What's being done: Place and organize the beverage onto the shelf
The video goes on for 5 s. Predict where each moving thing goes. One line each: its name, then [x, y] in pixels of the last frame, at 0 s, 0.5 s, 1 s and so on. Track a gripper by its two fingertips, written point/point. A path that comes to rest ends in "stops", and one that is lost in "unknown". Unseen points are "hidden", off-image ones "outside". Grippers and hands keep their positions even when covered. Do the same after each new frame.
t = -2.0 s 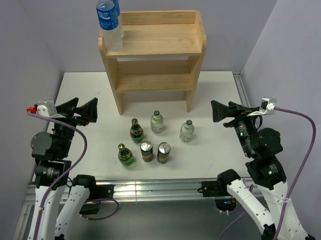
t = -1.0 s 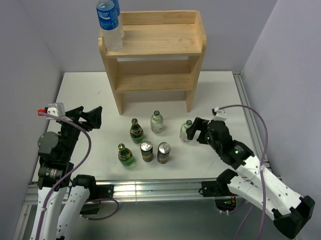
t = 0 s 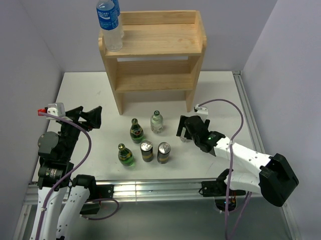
clear glass bottle: [187, 131] [187, 131] [187, 131] [187, 131] [187, 131] [188, 131] [189, 129] [194, 107] [192, 60] [185, 28] [191, 21]
robot's right gripper: [179, 129]/[195, 131] [178, 130]/[194, 133] [177, 134]/[193, 137] [177, 132]/[193, 135] [180, 128]/[194, 132] [182, 128]/[194, 131] [182, 128]/[195, 131] [181, 105]/[195, 108] [176, 58]/[195, 60] [174, 30]/[193, 30] [181, 27]/[198, 28]

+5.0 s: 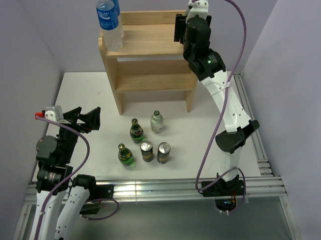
robot's right gripper: [181, 27]/[198, 28] [178, 28]/[194, 30] [175, 28]/[194, 30] [172, 30]/[193, 33] [180, 35]/[202, 38] [182, 77]/[203, 79] [166, 141]/[184, 139] [160, 157]/[177, 155] [159, 157]/[176, 155] [156, 153]/[172, 152] [159, 150]/[170, 149]

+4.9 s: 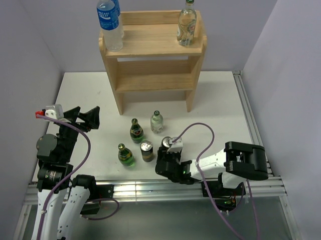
black and yellow can: [167, 148] [169, 147] [172, 118] [176, 80] [181, 74] [183, 71] stops
robot's right gripper: [159, 150]/[170, 150] [162, 150]/[174, 149] [162, 123]/[175, 123] [168, 84]/[181, 85] [173, 78]/[185, 79] [176, 74]/[189, 76] [177, 74]/[189, 76] [176, 74]/[191, 77] [177, 76]/[192, 80] [171, 87]/[189, 90] [151, 145]/[167, 139]

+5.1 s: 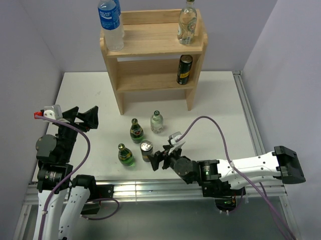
black and yellow can: [147, 151] [147, 151] [147, 151] [148, 149] [151, 141] [157, 108] [161, 84] [165, 73] [168, 71] stops
robot's right gripper: [147, 154]/[162, 146] [140, 165]/[155, 156] [138, 158]/[153, 150] [141, 151]/[151, 147] [144, 145]/[155, 141] [149, 102]/[163, 100] [155, 82]/[168, 81] [160, 75]/[172, 74] [163, 74]/[175, 73] [163, 73]/[176, 73] [161, 70]/[177, 71]

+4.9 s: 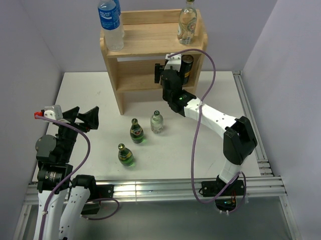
clear glass bottle: [157, 122] [157, 122] [157, 122] [157, 122] [157, 122] [157, 122] [157, 122] [158, 122] [159, 120] [161, 113] [166, 94]
robot's right gripper: [161, 71]/[177, 71] [161, 71]/[177, 72] [159, 77]/[175, 78] [158, 107]/[175, 107] [151, 128]/[167, 126] [150, 127]/[165, 125] [148, 123]/[163, 121] [149, 122]/[163, 121] [149, 119]/[161, 118] [153, 120]/[166, 118] [154, 94]/[169, 93]

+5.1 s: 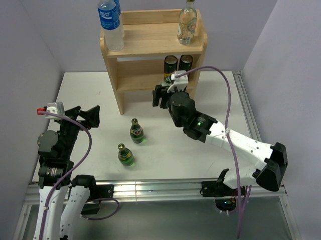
clear glass bottle: [167, 91] [171, 54] [166, 43] [168, 34] [172, 28] [171, 27] stops
robot's right gripper: [154, 91]/[169, 89] [156, 51]/[175, 49] [147, 43]/[166, 40] [160, 31]/[179, 30] [160, 29]/[178, 28] [161, 28]/[178, 28] [160, 27]/[177, 27] [158, 26]/[176, 27] [154, 30]/[176, 30] [156, 32]/[178, 32] [160, 33]/[182, 33]

